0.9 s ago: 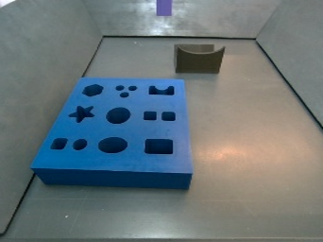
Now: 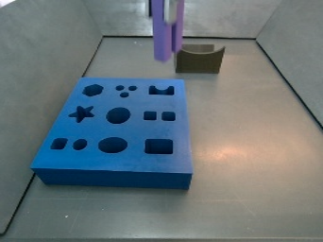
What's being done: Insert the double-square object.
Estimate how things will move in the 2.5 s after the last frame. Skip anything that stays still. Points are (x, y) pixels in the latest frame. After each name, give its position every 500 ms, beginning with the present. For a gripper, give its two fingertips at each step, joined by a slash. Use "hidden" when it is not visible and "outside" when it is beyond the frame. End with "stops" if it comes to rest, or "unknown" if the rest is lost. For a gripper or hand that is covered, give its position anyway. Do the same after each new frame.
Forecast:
purple double-square peg: (168, 27) (166, 46) (157, 57) (158, 70) (160, 84) (161, 97)
robot gripper: (170, 23)/(151, 16) (162, 51)/(148, 43) (148, 60)/(140, 51) (149, 75)/(143, 65) (149, 90)/(146, 80) (149, 105)/(149, 94)

